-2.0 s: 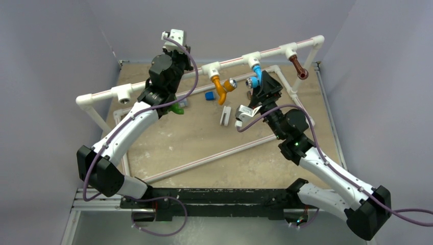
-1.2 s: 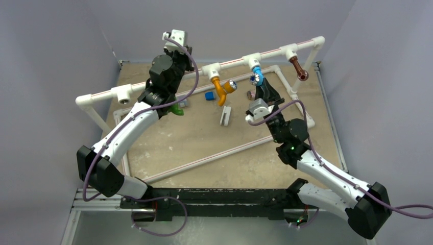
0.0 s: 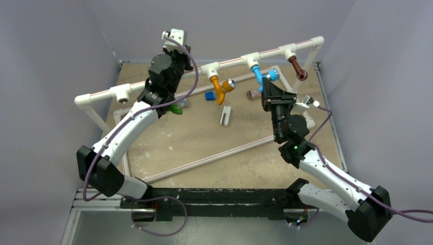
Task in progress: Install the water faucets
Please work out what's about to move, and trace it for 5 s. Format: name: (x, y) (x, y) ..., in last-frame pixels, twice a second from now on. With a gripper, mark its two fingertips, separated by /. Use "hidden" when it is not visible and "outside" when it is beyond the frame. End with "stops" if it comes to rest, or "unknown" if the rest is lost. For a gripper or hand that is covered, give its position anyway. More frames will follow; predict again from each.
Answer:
robot's right gripper: (259, 80)/(259, 82) (254, 87)/(251, 94) (261, 92)/(269, 98) (262, 101)/(283, 93) (271, 97)/(285, 83) (267, 85)/(273, 73) (264, 82)/(267, 73) (263, 79)/(266, 76) (255, 81)/(260, 79) (252, 80)/(255, 81) (254, 80)/(253, 82)

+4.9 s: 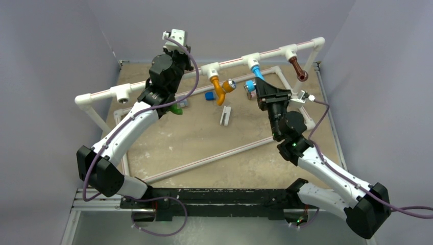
robot's right gripper: (254, 80)/(253, 82) (258, 80)/(255, 87) (257, 89)/(256, 97) (260, 97)/(275, 97) (268, 105)/(287, 91) (264, 91)/(274, 78) (255, 88)/(261, 78) (256, 84)/(259, 80) (254, 82)/(261, 79) (258, 79)/(261, 81) (260, 81)/(259, 84)

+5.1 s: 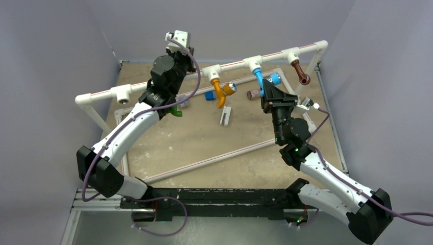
robot's right gripper: (261, 81)/(259, 84) (262, 90)/(259, 96) (262, 101)/(274, 103) (265, 106)/(284, 93) (272, 91)/(284, 79) (264, 87)/(269, 77) (266, 83)/(267, 81) (261, 85)/(265, 83) (254, 86)/(257, 86) stops

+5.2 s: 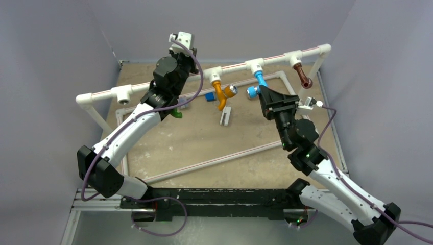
robot's right gripper: (259, 87)/(258, 93) (254, 98)/(262, 103) (262, 108)/(280, 97) (270, 95)/(279, 82) (259, 91)/(261, 81) (258, 91)/(260, 84) (258, 88)/(259, 84) (254, 91)/(260, 86) (248, 89)/(251, 87) (247, 93)/(262, 83) (240, 95)/(261, 82)

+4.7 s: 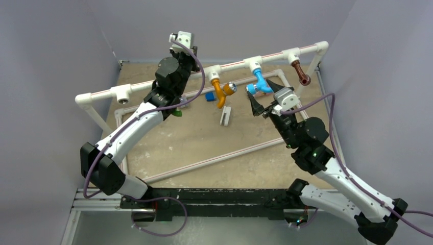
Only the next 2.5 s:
robot's left gripper: (199, 53)/(199, 53) (199, 49)/(199, 49) (205, 44)/(207, 44) (200, 34)/(202, 36) (194, 104)/(198, 108) (188, 145)/(191, 149)
robot's right gripper: (247, 91)/(264, 81) (235, 104)/(255, 91) (245, 121)/(262, 117) (242, 125)/(260, 129) (249, 121)/(268, 126) (273, 111)/(290, 120)

